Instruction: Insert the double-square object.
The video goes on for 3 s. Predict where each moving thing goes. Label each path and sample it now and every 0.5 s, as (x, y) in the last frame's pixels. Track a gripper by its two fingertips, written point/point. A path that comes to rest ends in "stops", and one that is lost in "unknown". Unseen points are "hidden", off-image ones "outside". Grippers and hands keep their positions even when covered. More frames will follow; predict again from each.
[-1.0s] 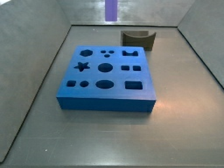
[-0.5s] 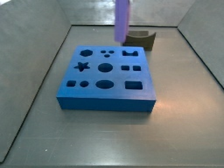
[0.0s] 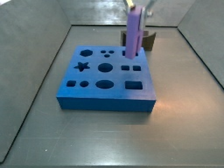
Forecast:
purple double-square peg: (135, 32) (138, 45) (139, 47) (137, 48) (133, 50) (133, 57) (132, 65)
robot gripper: (131, 24)/(142, 29) (135, 39)/(144, 44) (137, 40)/(142, 45) (137, 41)/(138, 47) (134, 44)/(133, 49) (133, 51)/(132, 56) (132, 61)/(132, 66)

